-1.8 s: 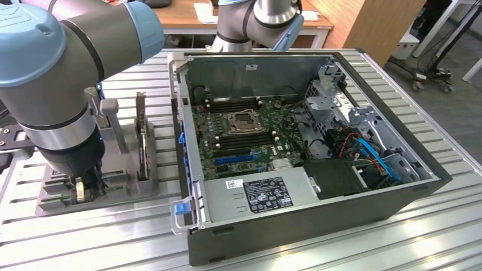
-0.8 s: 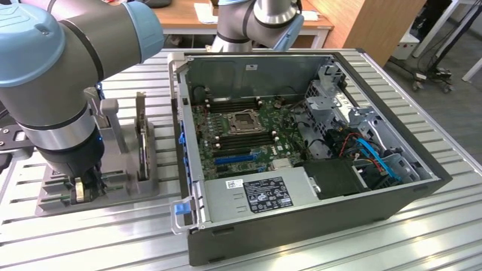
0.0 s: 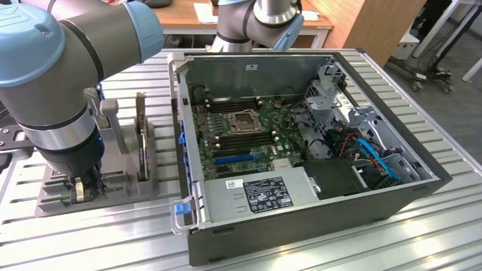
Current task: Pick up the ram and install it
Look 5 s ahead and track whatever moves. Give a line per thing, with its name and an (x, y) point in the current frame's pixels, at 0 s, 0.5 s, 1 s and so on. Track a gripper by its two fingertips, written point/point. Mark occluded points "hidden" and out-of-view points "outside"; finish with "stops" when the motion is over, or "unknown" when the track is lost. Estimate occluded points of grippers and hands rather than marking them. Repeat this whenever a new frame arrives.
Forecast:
green RAM stick: (82, 195) (82, 195) (82, 195) (82, 195) (81, 194) (81, 194) (81, 193) (80, 192) (79, 189) (77, 186) (75, 183)
gripper: (98, 193)/(98, 193) (98, 193)/(98, 193) (98, 192)/(98, 193) (97, 192)/(97, 192) (97, 191)/(97, 192) (96, 190)/(96, 191) (96, 189)/(96, 189) (95, 187)/(95, 188) (93, 185)/(93, 185) (91, 182)/(91, 182) (90, 179)/(90, 179)

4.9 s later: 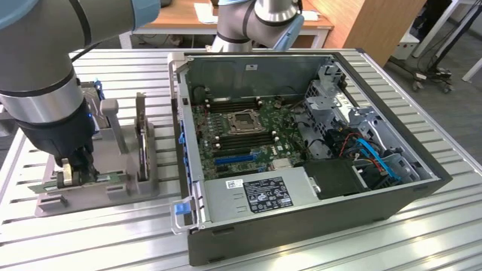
green RAM stick: (75, 184) (72, 181) (70, 178) (68, 174) (65, 171) (62, 167) (58, 163) (56, 159) (53, 155) (50, 151) (46, 147)
gripper: (90, 179)/(90, 179) (88, 176)/(88, 176) (86, 173)/(86, 173) (84, 169)/(84, 169) (82, 166)/(82, 166) (80, 161)/(80, 162) (77, 157)/(77, 157) (75, 153)/(75, 153) (73, 149)/(73, 149) (70, 145)/(70, 145) (68, 141)/(68, 141)

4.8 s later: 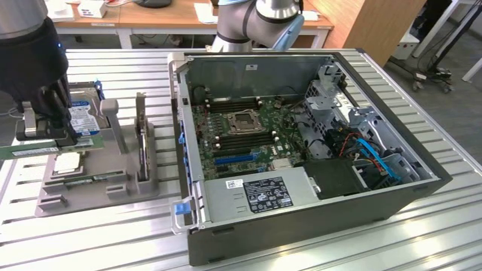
green RAM stick: (47, 148) (45, 145) (42, 141) (39, 137) (36, 133) (33, 129) (29, 124) (26, 119) (22, 114) (19, 110) (16, 107)
gripper: (69, 142)/(69, 142) (67, 139)/(67, 139) (65, 135)/(65, 135) (62, 131)/(62, 131) (60, 127)/(60, 128) (58, 123)/(57, 123) (55, 118)/(55, 118) (52, 113)/(52, 113) (49, 107)/(49, 108) (46, 102)/(46, 103) (43, 98)/(43, 98)

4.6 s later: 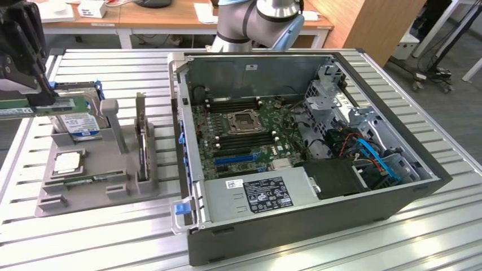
green RAM stick: (18, 109) (16, 106) (15, 104) (16, 104) (22, 104) (28, 104) (37, 103) (49, 103) (61, 102) (73, 101) (85, 101)
gripper: (45, 101)/(45, 102) (43, 97)/(43, 97) (43, 96)/(42, 97) (43, 96)/(43, 97) (48, 96)/(47, 96) (53, 96)/(53, 96) (58, 96)/(58, 96) (66, 95)/(66, 96) (74, 95)/(74, 95) (100, 93)/(100, 94) (109, 93)/(109, 93)

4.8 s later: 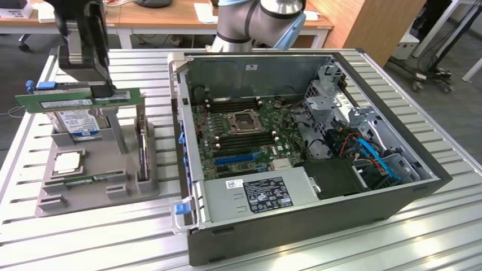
green RAM stick: (80, 101) (92, 100) (104, 99) (115, 98) (127, 97) (140, 97) (152, 96) (161, 95) (172, 94) (183, 93) (195, 93)
gripper: (105, 93)/(105, 93) (115, 92)/(115, 93) (125, 92)/(125, 92) (137, 91)/(137, 92) (149, 91)/(149, 91) (160, 90)/(161, 90) (171, 89)/(171, 90) (180, 89)/(180, 89) (191, 88)/(191, 88) (202, 87)/(202, 88) (214, 87)/(214, 87)

